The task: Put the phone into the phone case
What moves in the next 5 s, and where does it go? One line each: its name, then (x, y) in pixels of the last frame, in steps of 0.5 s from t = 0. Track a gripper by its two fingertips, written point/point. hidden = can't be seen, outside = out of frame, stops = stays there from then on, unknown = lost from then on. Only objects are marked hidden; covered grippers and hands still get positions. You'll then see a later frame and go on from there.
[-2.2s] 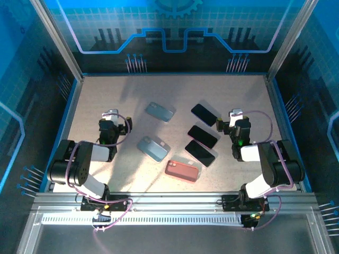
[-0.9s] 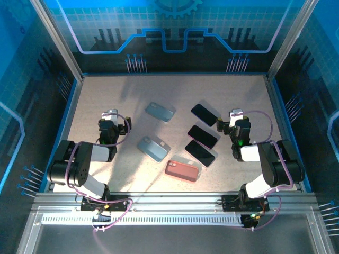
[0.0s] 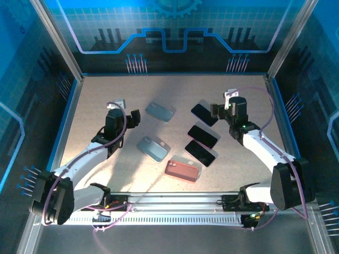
robot's left gripper: (119, 113)/(135, 111) (126, 118)/(140, 116) (128, 120)/(143, 118) stops
robot's right gripper: (216, 104)/(235, 103) (205, 130)/(222, 129) (203, 137)/(220, 136) (196, 134)/(213, 132) (189, 135)/(205, 131) (191, 133)/(208, 128) (192, 133)/(209, 129) (192, 134)/(209, 131) (194, 135)/(211, 132) (196, 133)/(213, 132) (198, 137)/(213, 135)

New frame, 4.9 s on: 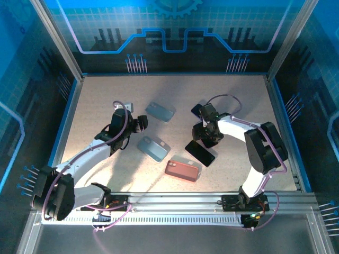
robot's left gripper: (130, 120)/(144, 118) (130, 119)/(143, 118) (129, 119)/(143, 118) (132, 121)/(144, 120) (144, 127)/(154, 126) (149, 130)/(159, 129) stops
robot's right gripper: (197, 136)/(213, 135) (199, 137)/(213, 135) (197, 137)/(211, 134) (199, 137)/(209, 134) (196, 131)/(206, 128) (202, 132)/(218, 130) (203, 132)/(219, 132) (202, 137)/(218, 138) (200, 140)/(216, 138) stops

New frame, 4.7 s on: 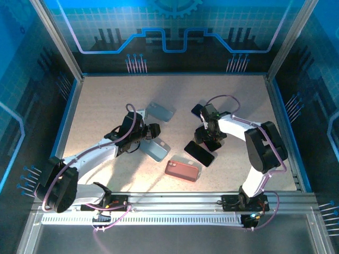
black phone with pink edge: (209, 138) (208, 139) (206, 136) (204, 133) (202, 133) (200, 134) (198, 134) (197, 135) (195, 135) (190, 125) (187, 116)
robot's left gripper: (148, 129)/(158, 128) (148, 129)/(158, 128) (156, 130)/(166, 129) (171, 128)/(180, 127) (179, 128)/(186, 126) (183, 127)/(189, 125) (185, 127)/(189, 125) (187, 126)/(189, 125) (189, 125)/(189, 125) (182, 116)/(182, 115) (172, 109)/(172, 108)
robot's right gripper: (200, 140)/(217, 136) (201, 140)/(213, 137) (201, 137)/(213, 134) (198, 133)/(210, 130) (192, 134)/(204, 131) (191, 136)/(203, 132) (190, 135)/(202, 131) (190, 134)/(201, 131) (187, 134)/(201, 130) (194, 127)/(207, 130) (194, 118)/(202, 122)

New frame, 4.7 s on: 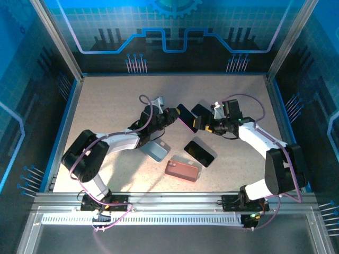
black phone with pink edge: (188, 118) (187, 115) (187, 111) (187, 108) (191, 111) (196, 115) (199, 118) (200, 119) (199, 127) (193, 132) (191, 131)
grey-blue phone case: (159, 112) (159, 112) (159, 112) (159, 112) (159, 112) (159, 112) (160, 113) (163, 115) (171, 125) stops
robot's left gripper: (178, 111)/(178, 111) (171, 107)/(171, 107) (175, 107)/(176, 107) (174, 107)/(174, 107) (171, 114)/(176, 110) (156, 108)/(160, 106) (160, 111)/(162, 110) (164, 116)/(165, 115) (174, 126)/(175, 125) (162, 107)/(164, 105) (164, 112)/(167, 110)
robot's right gripper: (195, 125)/(206, 128) (193, 117)/(200, 121) (192, 113)/(197, 117) (194, 108)/(195, 109) (195, 110)/(195, 110) (201, 113)/(202, 114) (206, 114)/(207, 114) (207, 116)/(208, 117) (208, 122)/(208, 123) (200, 129)/(201, 129) (198, 129)/(199, 129)

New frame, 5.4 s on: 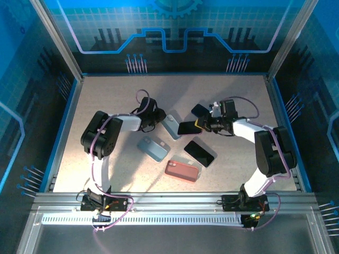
black phone with pink edge: (190, 128) (189, 122) (186, 130) (184, 128) (181, 126) (176, 124) (174, 125) (174, 127) (174, 127) (173, 127) (170, 125)
robot's left gripper: (161, 117)/(164, 115) (162, 125)/(164, 123) (163, 119)/(166, 117) (164, 120)/(167, 118) (163, 123)/(166, 121) (162, 125)/(164, 122) (161, 129)/(163, 127) (160, 129)/(163, 127) (158, 126)/(161, 124) (159, 128)/(162, 126) (157, 129)/(160, 127)
robot's right gripper: (196, 124)/(197, 125) (194, 118)/(195, 118) (192, 125)/(193, 125) (190, 125)/(191, 126) (188, 123)/(189, 124) (182, 119)/(183, 120) (180, 121)/(181, 122) (180, 122)/(181, 123) (180, 123)/(181, 124) (180, 123)/(181, 124) (177, 122)/(178, 122)

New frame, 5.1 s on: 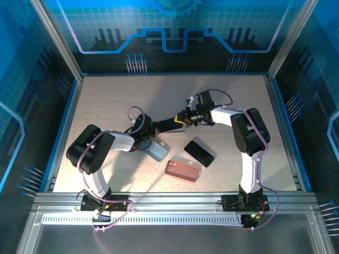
robot's left gripper: (156, 129)/(159, 127) (152, 130)/(154, 127) (157, 121)/(160, 119) (160, 123)/(163, 121) stops
robot's right gripper: (176, 121)/(176, 121) (173, 119)/(174, 120) (173, 120)/(174, 120) (174, 121)/(177, 122) (174, 121)/(181, 123) (174, 121)/(183, 124) (176, 122)/(187, 124) (186, 129)/(186, 129) stops

